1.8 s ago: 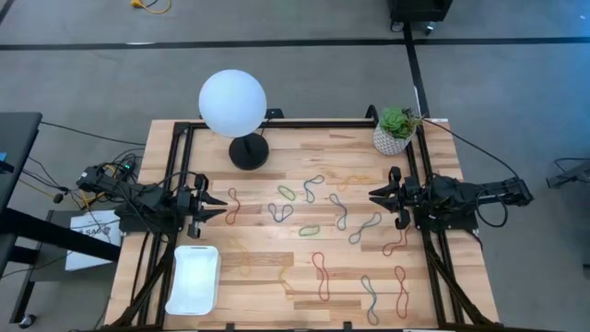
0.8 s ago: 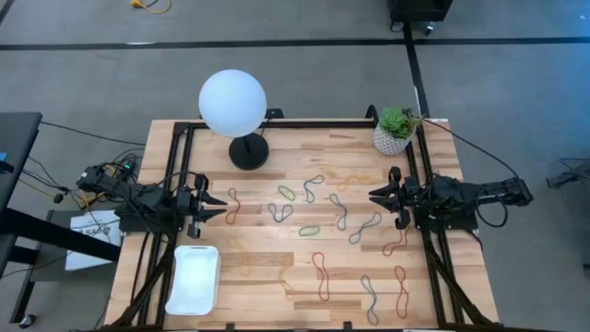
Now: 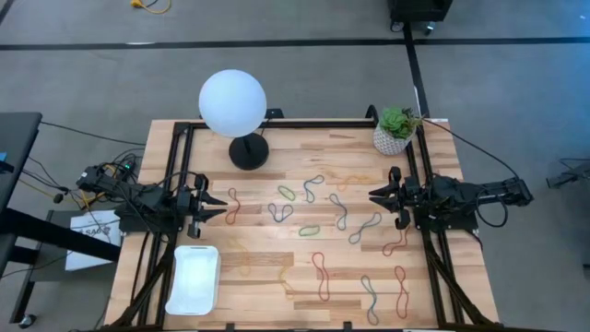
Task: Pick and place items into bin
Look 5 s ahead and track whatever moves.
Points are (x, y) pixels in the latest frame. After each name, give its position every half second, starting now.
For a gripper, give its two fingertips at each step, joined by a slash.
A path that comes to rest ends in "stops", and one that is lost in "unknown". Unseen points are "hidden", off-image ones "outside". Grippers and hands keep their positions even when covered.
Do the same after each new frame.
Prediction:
robot's left gripper: (227, 205)/(227, 210) (227, 205)/(227, 210) (227, 205)/(227, 210) (228, 205)/(227, 210) (227, 203)/(226, 208) (222, 189)/(222, 194) (233, 200)/(233, 205) (236, 194)/(237, 199) stops
robot's right gripper: (369, 198)/(368, 194) (369, 198)/(368, 194) (369, 198)/(368, 194) (369, 198)/(368, 194) (369, 198)/(368, 194) (366, 194)/(366, 190) (347, 190)/(348, 187) (344, 195)/(346, 192) (328, 194)/(330, 192) (341, 191)/(344, 188) (331, 197)/(333, 195)

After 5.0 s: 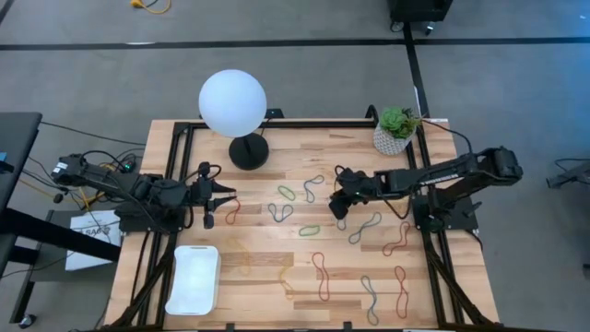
blue rubber band: (339, 211) (339, 211) (339, 211) (339, 211) (339, 211) (330, 211) (311, 211) (299, 217) stops
robot's left gripper: (236, 191)/(237, 196) (236, 191)/(237, 196) (236, 191)/(237, 196) (236, 191)/(237, 196) (236, 191)/(237, 196) (236, 191)/(237, 196) (239, 185)/(240, 190) (248, 186)/(249, 191) (275, 209)/(275, 214) (286, 213)/(286, 218) (293, 210)/(293, 215)
robot's right gripper: (331, 197)/(333, 195) (349, 201)/(352, 199) (344, 208)/(346, 206) (342, 206)/(344, 204) (341, 209)/(344, 207) (335, 209)/(335, 209) (302, 211)/(302, 211) (302, 217)/(302, 217) stops

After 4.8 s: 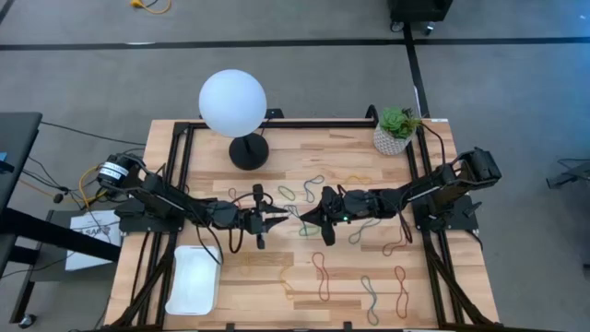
blue rubber band: (297, 219) (295, 218) (293, 217) (290, 217) (247, 230) (211, 256) (202, 278) (202, 281) (202, 277) stops
robot's left gripper: (289, 212)/(289, 217) (294, 207)/(295, 212) (294, 210)/(294, 210) (290, 210)/(290, 210) (238, 222)/(238, 222) (196, 265)/(196, 265) (198, 270)/(198, 270) (205, 271)/(205, 271) (207, 264)/(206, 269) (215, 250)/(214, 253) (230, 208)/(230, 211)
robot's right gripper: (300, 218)/(300, 218) (300, 218)/(300, 218) (300, 218)/(300, 218) (301, 221)/(301, 217) (304, 222)/(305, 219) (304, 222)/(305, 218) (304, 220)/(304, 216) (304, 220)/(304, 216) (303, 214)/(304, 211) (303, 208)/(304, 205) (309, 197)/(311, 194)

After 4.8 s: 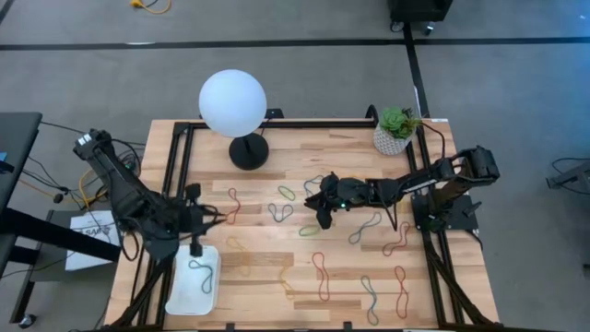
blue rubber band: (313, 187) hidden hidden hidden hidden (284, 197) (273, 197) (270, 197) (269, 196) (262, 207) (204, 243)
robot's left gripper: (227, 215)/(227, 218) (231, 196)/(232, 200) (231, 191)/(232, 195) (231, 193)/(232, 197) (231, 193)/(232, 198) (240, 196)/(241, 201) (244, 196)/(245, 201) (261, 186)/(264, 196) (267, 186)/(268, 191) (259, 197)/(259, 197) (204, 245)/(204, 245)
robot's right gripper: (304, 204)/(305, 201) (314, 189)/(316, 186) (307, 183)/(309, 180) (309, 183)/(311, 180) (307, 186)/(308, 185) (272, 195)/(272, 195) (268, 190)/(268, 190) (267, 191)/(267, 191) (269, 191)/(269, 190) (277, 204)/(278, 200) (296, 230)/(297, 225)

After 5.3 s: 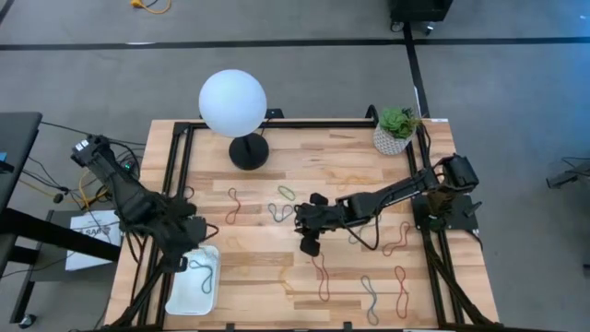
blue rubber band: (280, 212) (280, 212) (280, 212) (280, 212) (280, 212) (280, 212) hidden hidden (266, 224) (260, 222) (251, 218)
robot's left gripper: (197, 248)/(197, 248) (196, 251)/(196, 252) (193, 241)/(193, 247) (206, 190)/(207, 196) (206, 181)/(208, 186) (210, 186)/(213, 192) (212, 188)/(214, 193) (212, 188)/(214, 193) (214, 190)/(216, 196) (230, 203)/(232, 209) (242, 206)/(245, 218)
robot's right gripper: (295, 230)/(296, 226) (295, 230)/(296, 226) (295, 230)/(296, 226) (292, 218)/(293, 213) (283, 219)/(284, 213) (281, 220)/(281, 208) (278, 221)/(279, 212) (278, 225)/(279, 217) (276, 224)/(276, 223) (254, 221)/(254, 221) (252, 217)/(252, 217)

